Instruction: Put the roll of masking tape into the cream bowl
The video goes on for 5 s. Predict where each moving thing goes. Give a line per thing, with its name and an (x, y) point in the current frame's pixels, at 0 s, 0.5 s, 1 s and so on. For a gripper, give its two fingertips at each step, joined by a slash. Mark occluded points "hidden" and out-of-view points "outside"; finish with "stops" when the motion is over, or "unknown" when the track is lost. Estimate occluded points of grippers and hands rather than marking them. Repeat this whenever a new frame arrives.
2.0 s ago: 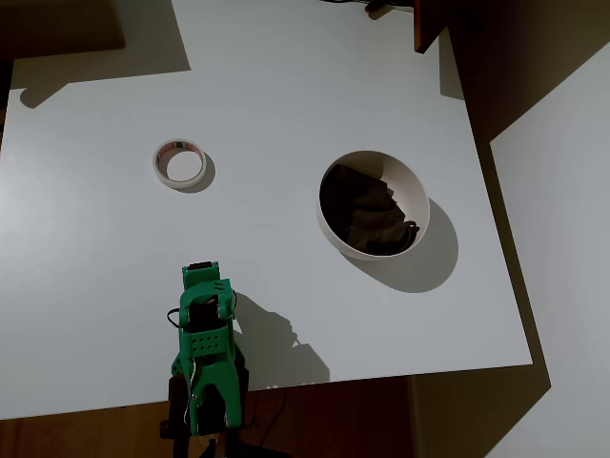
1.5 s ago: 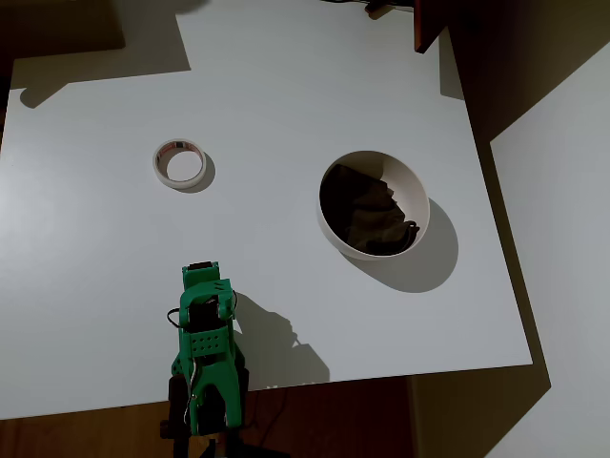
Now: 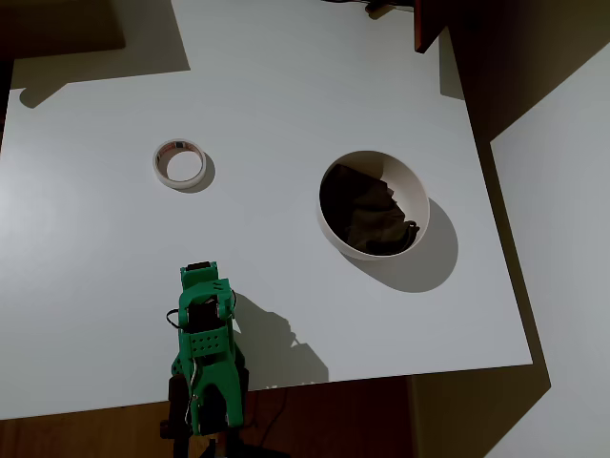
gripper: (203, 272)/(203, 272) (194, 255)/(194, 255) (192, 203)/(192, 203) (188, 185)/(188, 185) (184, 179)/(183, 164) (182, 185)/(181, 166) (192, 186)/(192, 167) (187, 192)/(187, 174) (180, 196)/(180, 179) (181, 199)/(181, 182) (178, 197)/(178, 186)

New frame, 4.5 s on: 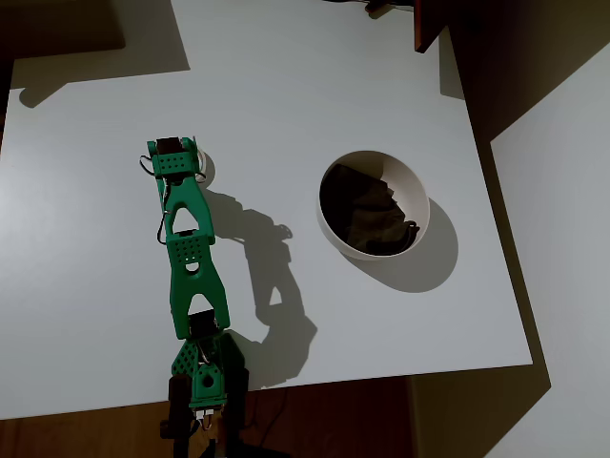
roll of masking tape: (180, 164) (180, 164) (177, 148) (173, 132) (187, 119) (270, 119) (353, 118) (386, 144) (404, 165) (400, 177) (400, 186)
gripper: (181, 199)/(181, 182) (178, 197)/(178, 186) (170, 194)/(170, 191) (169, 184)/(169, 180) (182, 138)/(182, 134) (255, 122)/(256, 118) (339, 146)/(341, 142) (389, 182)/(391, 179) (388, 187)/(390, 184) (385, 193)/(387, 190) (390, 206)/(392, 203)

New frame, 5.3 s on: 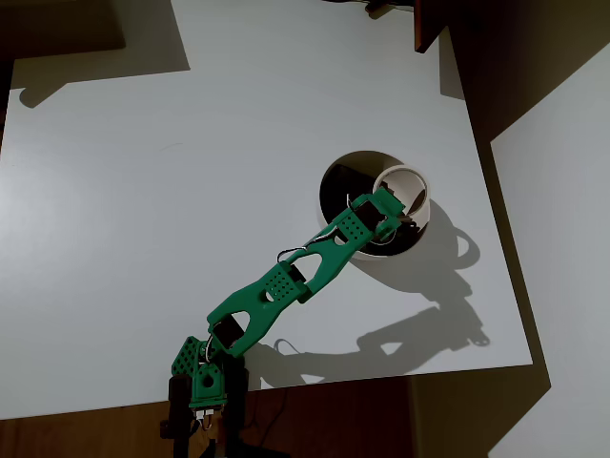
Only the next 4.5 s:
roll of masking tape: (400, 192) (381, 202) stops
gripper: (388, 209)/(391, 207) (383, 206)/(396, 194) (381, 203)/(381, 203) (386, 177)/(386, 177) (334, 152)/(334, 152) (249, 141)/(249, 141) (193, 146)/(193, 146) (192, 189)/(192, 189) (199, 226)/(199, 226) (204, 263)/(204, 263)

